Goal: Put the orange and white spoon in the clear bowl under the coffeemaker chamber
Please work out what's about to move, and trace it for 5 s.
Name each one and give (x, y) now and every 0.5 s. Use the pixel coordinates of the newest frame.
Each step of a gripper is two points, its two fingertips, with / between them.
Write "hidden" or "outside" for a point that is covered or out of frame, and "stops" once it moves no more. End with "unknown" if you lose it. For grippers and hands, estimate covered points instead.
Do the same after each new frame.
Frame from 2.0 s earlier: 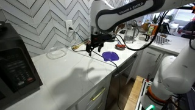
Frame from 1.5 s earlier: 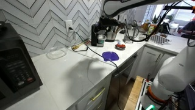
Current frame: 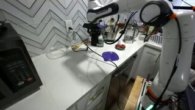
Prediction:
gripper: (98, 38)/(91, 36) (95, 42)/(90, 40) (93, 42)/(88, 40) (92, 43)/(86, 41) (91, 42)/(86, 40) (93, 42)/(87, 41) (91, 44)/(86, 43) (89, 45)/(85, 43) (87, 44)/(86, 44) (86, 43)/(85, 42) (88, 39)/(87, 39)

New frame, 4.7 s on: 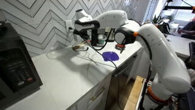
orange and white spoon: (87, 40) (90, 42) (94, 39) (99, 33) (103, 30) (101, 35) stops
gripper: (86, 41)/(85, 41) (90, 40)/(89, 39) (93, 34)/(92, 34) (98, 26)/(96, 25) (104, 28)/(103, 28) (100, 34)/(99, 34) (100, 33)/(99, 33) (101, 32)/(100, 32) (102, 33)/(101, 33) stops

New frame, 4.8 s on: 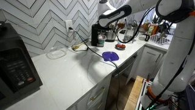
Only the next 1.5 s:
gripper: (102, 34)/(100, 34) (102, 36)/(100, 35) (101, 36)/(99, 36) (99, 35)/(93, 34)

